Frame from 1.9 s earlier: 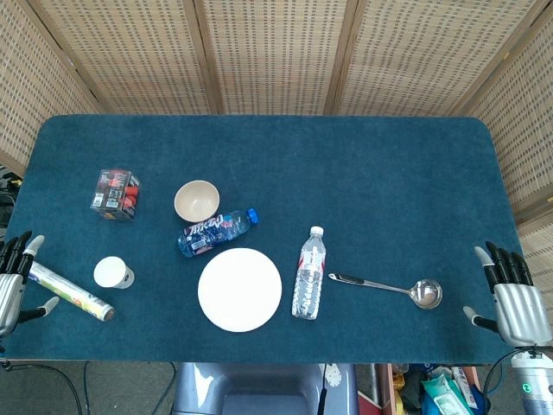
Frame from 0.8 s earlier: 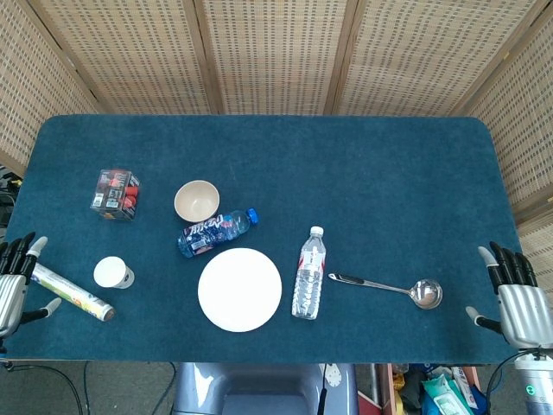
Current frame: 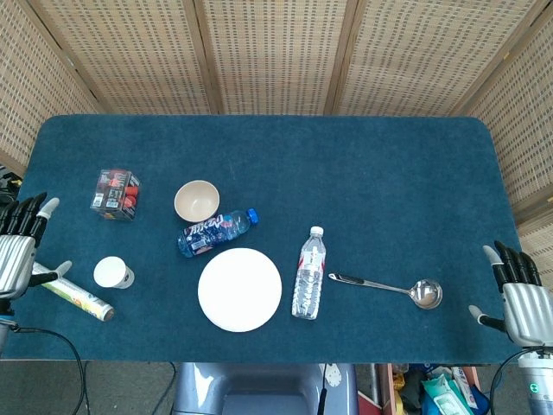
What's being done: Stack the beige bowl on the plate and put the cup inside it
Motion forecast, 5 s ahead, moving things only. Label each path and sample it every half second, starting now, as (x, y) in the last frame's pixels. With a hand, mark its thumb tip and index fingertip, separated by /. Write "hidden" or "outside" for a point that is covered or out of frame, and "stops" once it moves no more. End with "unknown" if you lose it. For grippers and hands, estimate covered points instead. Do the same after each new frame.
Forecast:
beige bowl: (197, 201) (197, 201) (197, 201) (197, 201) (197, 201) (196, 201) (194, 201) (187, 194) (199, 196) (222, 236) (233, 262)
left robot hand: (70, 263)/(57, 201) (97, 216)/(101, 187) (137, 217)/(143, 195) (157, 219)/(164, 198) (172, 220)/(180, 201) (178, 220)/(185, 208) (178, 218)/(184, 208) (170, 206)/(174, 196) (179, 209)/(184, 200) (197, 247)/(203, 241) (207, 271)/(214, 265)
right robot hand: (470, 307)/(485, 247) (472, 306)/(487, 246) (474, 305)/(491, 246) (481, 304)/(500, 244) (486, 302)/(508, 243) (487, 300)/(512, 242) (488, 301)/(514, 242) (487, 302)/(512, 242) (486, 302)/(513, 242) (489, 301)/(515, 241) (491, 300)/(519, 241)

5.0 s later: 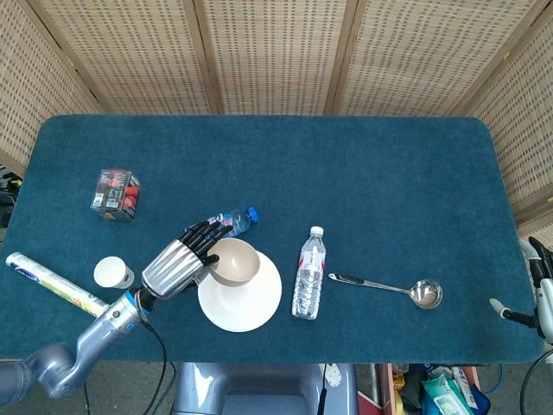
beige bowl: (233, 262) (244, 278) (244, 278) (240, 282) (236, 287) stops
left robot hand: (207, 271)/(214, 265) (219, 286)/(229, 280) (221, 287)/(231, 281) (217, 295)/(233, 280) (209, 300)/(232, 273) (189, 288)/(208, 260) (110, 287)/(119, 259) (84, 282)/(92, 266) (83, 287)/(94, 268) (83, 295)/(95, 274) (92, 294)/(102, 275)

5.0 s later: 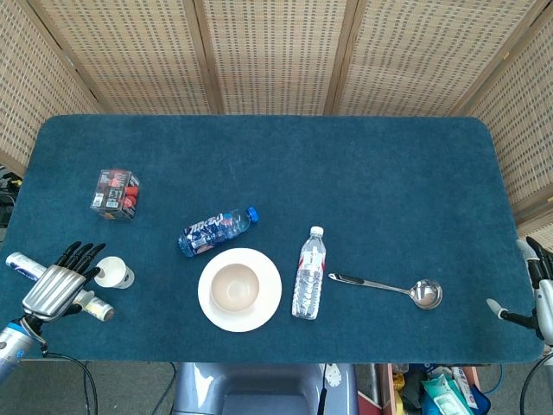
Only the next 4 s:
white paper cup: (113, 273) (113, 274) (118, 264) (158, 262) (208, 272) (229, 281) (232, 285) stops
left robot hand: (92, 294)/(102, 275) (104, 290)/(109, 279) (107, 282)/(112, 269) (144, 278)/(152, 266) (192, 286)/(201, 275) (215, 294)/(225, 282) (218, 298)/(229, 286) (214, 303)/(235, 279) (191, 280)/(217, 232)
right robot hand: (488, 301)/(518, 241) (491, 300)/(521, 240) (491, 300)/(521, 240) (494, 299)/(527, 240) (500, 299)/(536, 240) (504, 298)/(542, 240) stops

